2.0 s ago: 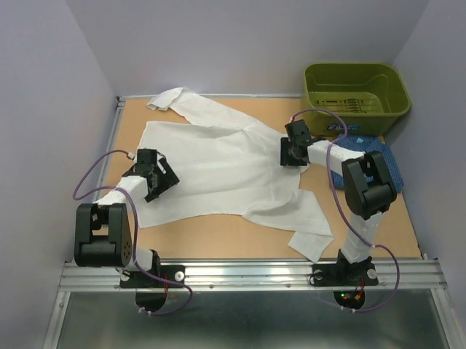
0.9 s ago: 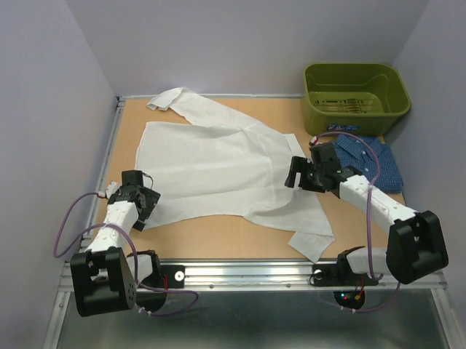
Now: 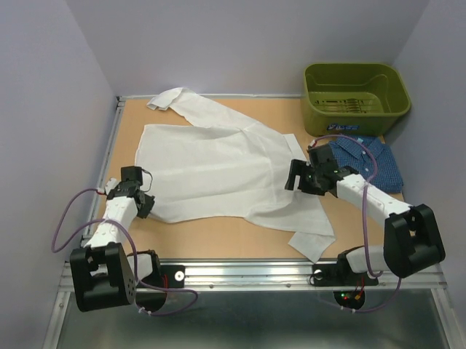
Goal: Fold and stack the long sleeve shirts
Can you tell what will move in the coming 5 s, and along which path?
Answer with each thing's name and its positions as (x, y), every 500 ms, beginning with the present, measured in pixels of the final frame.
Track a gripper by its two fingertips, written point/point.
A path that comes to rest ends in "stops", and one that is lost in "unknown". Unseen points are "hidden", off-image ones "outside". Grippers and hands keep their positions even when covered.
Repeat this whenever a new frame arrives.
white long sleeve shirt: (228, 171) (228, 171) (227, 169) (225, 161) (224, 156) (223, 153) (222, 152) (221, 153) (221, 153) (220, 153) (216, 153)
robot's left gripper: (148, 211)/(149, 209) (146, 205)/(147, 203) (145, 200)/(145, 200) (143, 198)/(143, 198) (144, 194)/(144, 194) (144, 193)/(144, 193) (144, 192)/(146, 190) (130, 177)/(142, 164) (146, 185)/(155, 175) (147, 187)/(153, 181) (132, 184)/(148, 169)
robot's right gripper: (287, 187)/(307, 191) (296, 195)/(316, 200) (310, 206)/(310, 206) (313, 167)/(313, 167) (302, 150)/(302, 150) (292, 129)/(292, 129) (279, 131)/(285, 130) (280, 142)/(299, 140) (274, 170)/(290, 169) (280, 184)/(290, 184) (302, 166)/(321, 172)

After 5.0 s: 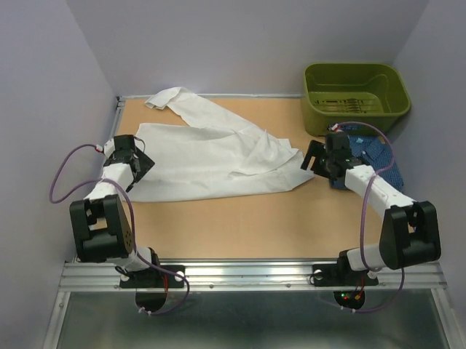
robot's left gripper: (132, 184)/(148, 169) (145, 177)/(166, 166) (143, 177)/(164, 166) (142, 177)/(164, 166) (142, 177)/(164, 166) (143, 176)/(164, 165) (143, 171)/(164, 160) (151, 172)/(172, 163) (137, 185)/(155, 171) stops
robot's right gripper: (302, 166)/(321, 172) (298, 176)/(313, 189) (296, 174)/(303, 186) (301, 179)/(301, 179) (307, 137)/(307, 137) (262, 112)/(262, 112) (215, 155)/(216, 153) (233, 151)/(245, 139) (275, 174)/(287, 172) (277, 179)/(287, 179) (289, 185)/(289, 185)

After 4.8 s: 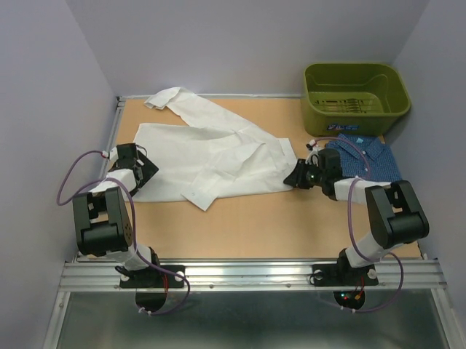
robot's left gripper: (137, 188)/(152, 173) (136, 187)/(151, 171) (137, 187)/(152, 171) (138, 187)/(152, 171) (151, 181)/(169, 166) (192, 209)/(210, 197) (201, 206)/(214, 194) (204, 204)/(208, 199) (202, 202)/(202, 202) (186, 153)/(186, 153) (188, 107)/(188, 107)
robot's right gripper: (284, 181)/(286, 181) (292, 187)/(292, 187) (295, 183)/(295, 183) (290, 166)/(297, 167) (281, 164)/(293, 166) (282, 162)/(297, 163) (283, 165)/(298, 166) (283, 166)/(298, 167) (283, 166)/(298, 168) (281, 169)/(295, 170) (261, 175)/(273, 175)

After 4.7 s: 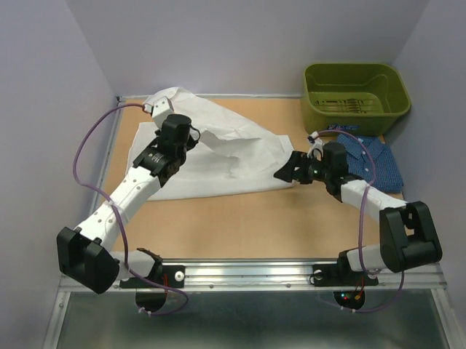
robot's left gripper: (187, 135)/(187, 135) (193, 92)/(193, 92) (213, 73)/(213, 73) (217, 66)/(217, 66) (216, 60)/(216, 60) (219, 65)/(219, 65) (230, 87)/(230, 87) (198, 135)/(198, 135) (169, 159)/(169, 159) (153, 167)/(153, 167) (148, 171)/(150, 171)
robot's right gripper: (273, 174)/(286, 175) (259, 172)/(270, 174) (263, 164)/(276, 168) (238, 176)/(248, 176) (230, 185)/(239, 185) (240, 175)/(250, 175) (253, 172)/(267, 170) (258, 175)/(274, 173) stops

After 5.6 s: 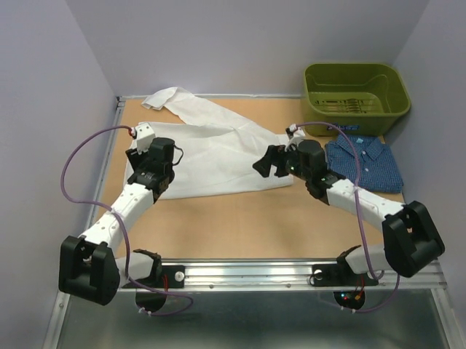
white long sleeve shirt: (208, 151) (208, 151) (208, 151) (208, 151) (208, 152) (217, 164) (227, 181) (231, 191) stops
robot's left gripper: (138, 164)/(154, 157) (140, 178)/(150, 169) (140, 183)/(147, 173) (149, 174)/(161, 165) (177, 172)/(191, 167) (185, 192)/(199, 187) (201, 225)/(215, 218) (181, 203)/(196, 195) (173, 216)/(186, 206) (171, 213)/(183, 203) (155, 177)/(171, 165)
robot's right gripper: (252, 164)/(269, 161) (234, 166)/(247, 165) (256, 165)/(268, 168) (257, 156)/(272, 154) (246, 173)/(258, 168) (259, 188)/(273, 182) (268, 211)/(283, 207) (268, 205)/(284, 201) (266, 205)/(282, 202) (280, 202)/(297, 203) (273, 171)/(291, 168)

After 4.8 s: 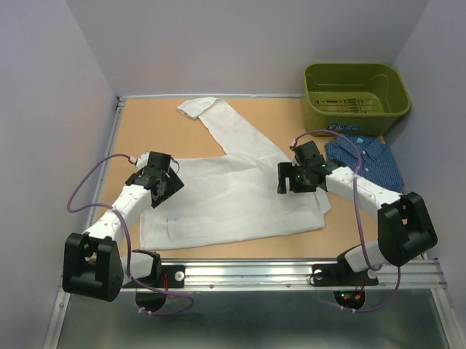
white long sleeve shirt: (231, 190) (231, 190) (231, 190) (231, 190) (230, 189) (228, 187) (226, 184) (224, 180) (224, 182) (224, 188) (224, 191)
robot's left gripper: (161, 199)/(177, 188) (151, 171)/(164, 158) (154, 162)/(164, 149) (155, 167)/(164, 157) (156, 167)/(157, 165) (154, 167)/(154, 167) (149, 167)/(149, 167) (144, 157)/(144, 157) (142, 163)/(142, 163) (148, 190)/(148, 190) (147, 202)/(150, 199)
robot's right gripper: (278, 191)/(296, 190) (273, 157)/(289, 153) (270, 157)/(285, 152) (269, 156)/(283, 151) (266, 152)/(280, 146) (270, 147)/(272, 146) (272, 145)/(272, 145) (274, 134)/(274, 134) (276, 138)/(276, 138) (280, 158)/(280, 158) (276, 168)/(281, 167)

